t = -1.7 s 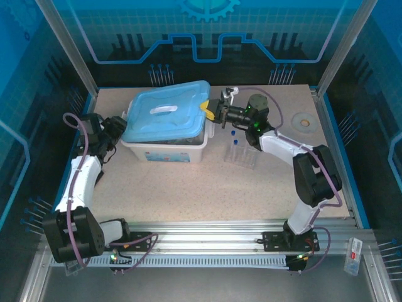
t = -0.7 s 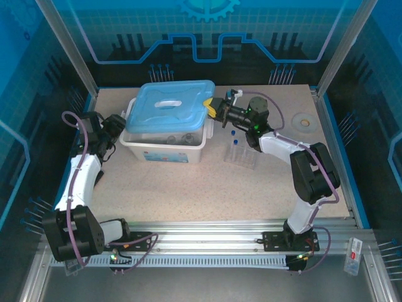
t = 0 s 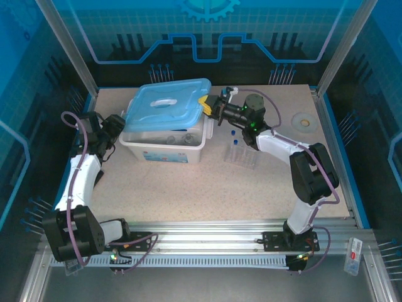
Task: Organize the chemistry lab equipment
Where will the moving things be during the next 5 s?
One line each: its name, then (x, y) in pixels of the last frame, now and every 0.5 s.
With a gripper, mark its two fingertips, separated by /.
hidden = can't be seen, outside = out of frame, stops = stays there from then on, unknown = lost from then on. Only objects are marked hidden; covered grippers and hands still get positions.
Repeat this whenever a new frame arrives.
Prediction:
blue plastic lid with white handle: (166, 106) (165, 108) (163, 111) (162, 113) (164, 114) (166, 115) (168, 115) (173, 116) (177, 118) (180, 123) (183, 125)
white plastic storage box: (166, 130) (166, 130) (166, 130) (166, 130) (168, 131) (170, 131) (173, 131) (176, 131) (179, 132) (180, 132) (183, 133)
robot's left gripper: (113, 134)/(121, 121) (114, 137)/(122, 124) (114, 139)/(122, 126) (114, 139)/(122, 126) (115, 139)/(122, 126) (112, 138)/(120, 126) (113, 139)/(121, 126) (121, 136)/(130, 124) (124, 134)/(133, 123) (125, 133)/(135, 122) (127, 134)/(138, 124)
robot's right gripper: (199, 101)/(199, 103) (195, 103)/(195, 105) (193, 106)/(193, 108) (195, 109)/(195, 111) (196, 110)/(195, 111) (200, 106)/(199, 107) (203, 110)/(203, 112) (208, 109)/(207, 115) (218, 113)/(221, 120) (223, 100)/(231, 106) (217, 114)/(229, 117)

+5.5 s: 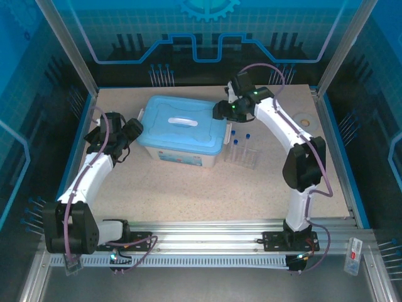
blue plastic lid with white handle: (183, 125) (179, 120) (176, 116) stops
white plastic storage box: (183, 133) (179, 129) (177, 125) stops
robot's left gripper: (126, 136)/(137, 126) (124, 137)/(135, 126) (119, 134)/(131, 121) (116, 128)/(128, 116) (125, 131)/(137, 120) (132, 135)/(143, 124) stops
robot's right gripper: (215, 116)/(227, 118) (201, 101)/(213, 102) (209, 101)/(221, 104) (219, 99)/(231, 104) (217, 105)/(229, 110) (216, 107)/(228, 113) (212, 107)/(221, 114) (211, 109)/(218, 115) (211, 111)/(218, 116) (209, 111)/(217, 114) (207, 114)/(216, 114)

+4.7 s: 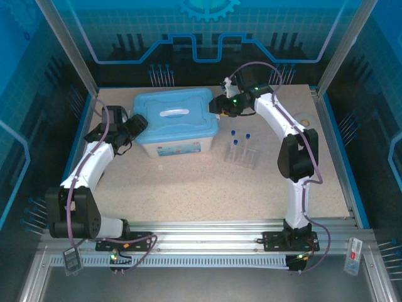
robot's left gripper: (133, 133)/(144, 123) (133, 132)/(144, 122) (132, 133)/(144, 122) (123, 135)/(135, 121) (127, 121)/(137, 109) (130, 124)/(138, 114) (132, 125)/(141, 115) (132, 122)/(143, 115) (134, 120)/(147, 115) (135, 119)/(149, 115) (138, 114)/(154, 109)

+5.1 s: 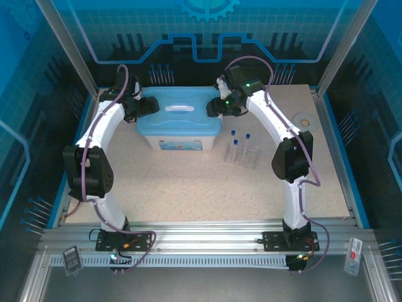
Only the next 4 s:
robot's left gripper: (138, 114)/(155, 109) (127, 110)/(146, 101) (122, 126)/(142, 118) (130, 150)/(152, 148) (132, 148)/(154, 148) (135, 144)/(155, 145) (134, 140)/(155, 141) stops
robot's right gripper: (210, 114)/(222, 113) (219, 105)/(232, 105) (252, 107)/(270, 109) (271, 131)/(292, 133) (271, 146)/(291, 145) (264, 143)/(284, 140) (260, 143)/(279, 140) stops

